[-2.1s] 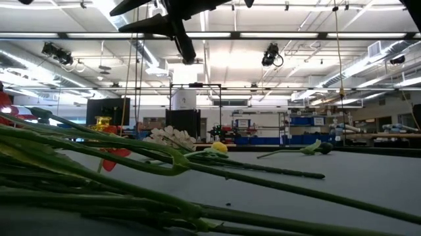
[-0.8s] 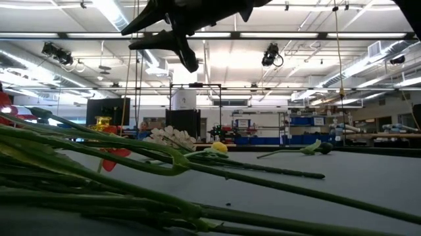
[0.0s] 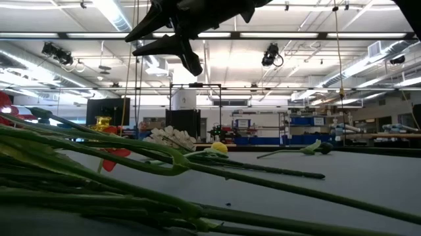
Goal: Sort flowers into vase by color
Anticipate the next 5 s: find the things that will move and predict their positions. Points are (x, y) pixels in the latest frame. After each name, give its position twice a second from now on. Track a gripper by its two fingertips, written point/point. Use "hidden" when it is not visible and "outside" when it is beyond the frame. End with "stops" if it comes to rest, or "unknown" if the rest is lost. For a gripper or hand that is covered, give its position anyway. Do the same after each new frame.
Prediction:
robot's left gripper: outside outside outside outside outside outside outside outside outside outside (153, 25)/(159, 2)
robot's right gripper: (127, 39)/(134, 52) (127, 39)/(134, 52) (125, 37)/(135, 55) (123, 33)/(134, 54) (122, 32)/(134, 54) (163, 87)/(179, 99) (186, 104)/(202, 112) (174, 117)/(192, 126) (171, 126)/(188, 132) (172, 89)/(181, 111) (178, 49)/(180, 91)

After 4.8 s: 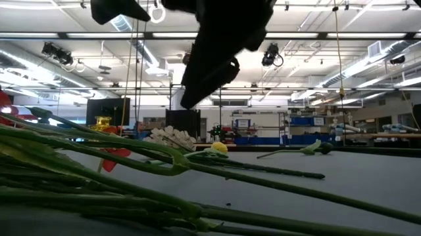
red flower spray with long green stem: (125, 178) (125, 178) (125, 178) (125, 181) (133, 126) (134, 32) (131, 32) (141, 28) (126, 19) (107, 17) (101, 20)
robot's left gripper: (149, 20)/outside (152, 29)/(155, 5) (141, 20)/outside (145, 18)/outside (143, 20)/outside outside outside outside outside outside outside
robot's right gripper: (190, 81)/(188, 106) outside/(179, 63) (116, 99)/(150, 136) outside/(170, 226) (111, 204)/(119, 207) (131, 35)/(132, 37) outside outside outside outside outside

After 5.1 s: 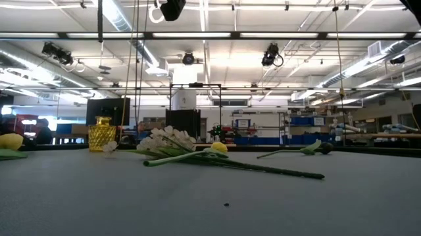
red flower spray with long green stem: (100, 21) (81, 33) (50, 46) hidden hidden hidden hidden hidden hidden hidden hidden
robot's right gripper: outside outside outside/(99, 5) (86, 15)/(97, 34) (100, 30)/(109, 46) (99, 37)/(109, 54) (89, 34)/(100, 53) (78, 26)/(91, 48) (72, 21)/(85, 44) (64, 17)/(80, 45) (64, 18)/(81, 45)

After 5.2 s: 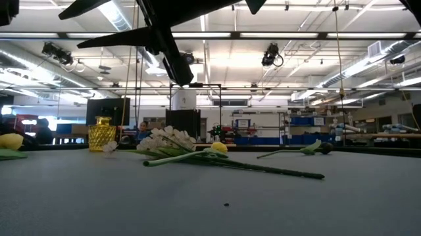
robot's left gripper: outside outside outside outside outside outside outside outside outside outside (132, 20)/(135, 5)
robot's right gripper: (63, 16)/(80, 44) (54, 2)/(74, 36) (53, 0)/(74, 35) outside/(78, 41) outside/(84, 49) outside/(84, 52) outside/(83, 50) (111, 53)/(133, 79) (196, 70)/(217, 82) (276, 112)/(293, 109) (291, 146)/(308, 142)

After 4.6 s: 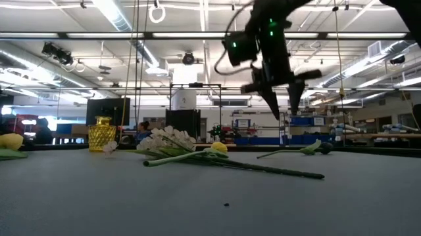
dark tulip with green stem: (305, 149) (305, 149) (299, 151) (289, 147) (270, 124) (228, 62) (197, 23) (194, 26) (194, 28) hidden hidden
robot's left gripper: outside (133, 27)/(137, 13) (134, 51)/(137, 39) (133, 54)/(136, 43) (128, 39)/(128, 26) (129, 21)/(125, 4) outside outside outside outside outside
robot's right gripper: (279, 119)/(295, 116) (290, 150)/(307, 147) (291, 158)/(304, 157) (292, 157)/(292, 157) (273, 129)/(274, 129) (224, 70)/(225, 71) (187, 2)/(188, 2) outside outside outside (195, 23)/(204, 39)

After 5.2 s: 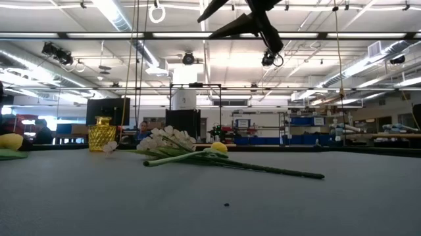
robot's right gripper: (198, 23)/(209, 39) (205, 22)/(215, 38) (205, 22)/(215, 38) (205, 21)/(215, 38) (204, 22)/(215, 39) (204, 23)/(215, 40) (204, 22)/(215, 40) (204, 21)/(215, 39) (203, 20)/(215, 39) (208, 26)/(221, 46) (214, 33)/(226, 52)

